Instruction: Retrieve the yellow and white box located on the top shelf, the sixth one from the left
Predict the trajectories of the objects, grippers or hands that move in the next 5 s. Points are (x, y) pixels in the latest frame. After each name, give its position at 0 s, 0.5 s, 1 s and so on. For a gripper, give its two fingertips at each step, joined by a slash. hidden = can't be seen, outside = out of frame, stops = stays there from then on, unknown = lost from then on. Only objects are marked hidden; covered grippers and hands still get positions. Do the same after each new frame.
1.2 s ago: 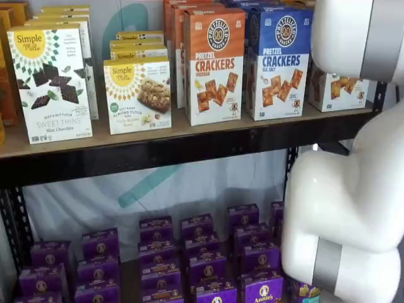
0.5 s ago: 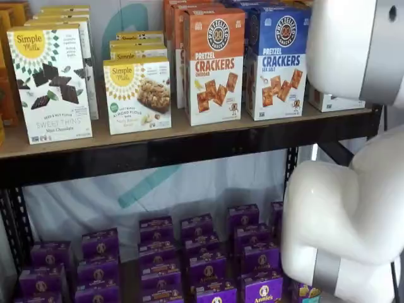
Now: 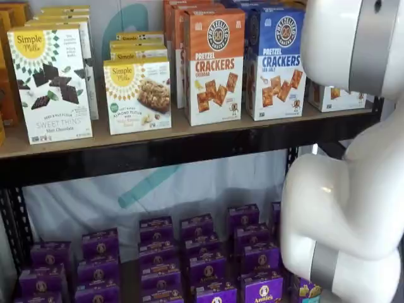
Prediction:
robot gripper: (323, 63)/(386, 61) (321, 61)/(384, 59) (325, 52)/(385, 50) (326, 46)/(384, 44) (325, 42)/(382, 40) (325, 40)/(380, 37) (326, 39)/(378, 36) stops

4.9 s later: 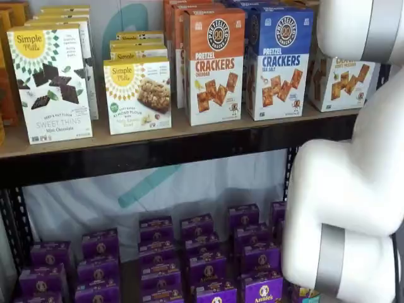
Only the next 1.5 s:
yellow and white pretzel crackers box: (346, 58) (350, 60) (353, 67) (357, 75)
robot gripper: (327, 39)/(376, 37) (330, 41)/(380, 38) (333, 48)/(385, 45) (335, 56)/(391, 53)

